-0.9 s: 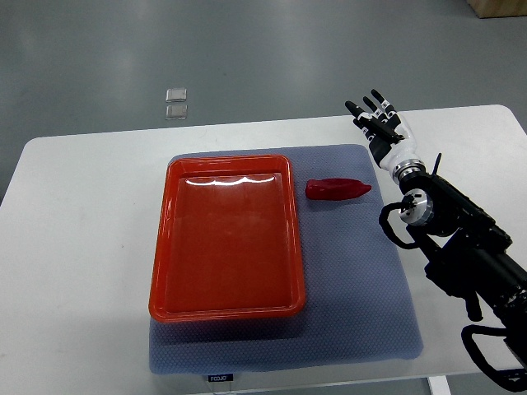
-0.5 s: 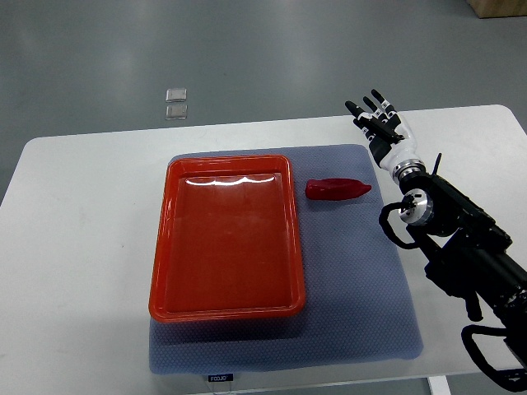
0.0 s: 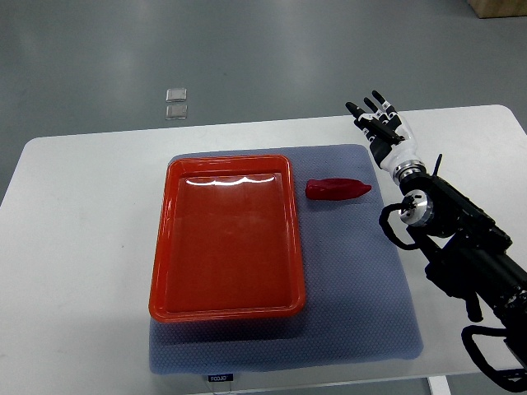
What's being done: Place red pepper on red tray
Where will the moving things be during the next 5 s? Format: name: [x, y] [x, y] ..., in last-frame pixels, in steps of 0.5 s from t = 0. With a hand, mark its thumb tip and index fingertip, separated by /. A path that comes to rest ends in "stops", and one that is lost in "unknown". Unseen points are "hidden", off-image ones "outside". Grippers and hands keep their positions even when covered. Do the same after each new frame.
black and white robot hand: [348, 105]/[374, 92] [347, 102]/[374, 90] [331, 90]/[358, 66] [314, 83]/[336, 44] [313, 130]/[304, 80] [336, 174]/[308, 131] [331, 197]/[307, 155] [334, 202]/[312, 161] [334, 203]/[313, 171] [335, 203]/[318, 180] [334, 200]/[320, 181]

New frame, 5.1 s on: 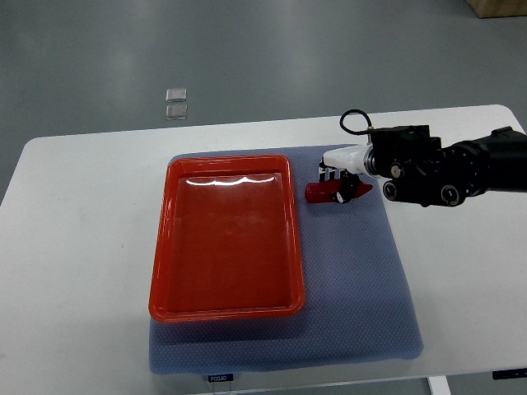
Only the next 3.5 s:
red pepper: [337, 191] [332, 158] [249, 164] [236, 209] [236, 218] [227, 220] stops
black and white robot hand: [333, 199]/[320, 181] [332, 166]/[317, 147] [248, 171]/[232, 152] [238, 215]/[221, 198] [239, 214]/[217, 197] [227, 202]/[195, 160] [269, 159]/[262, 112] [313, 110]/[331, 78]

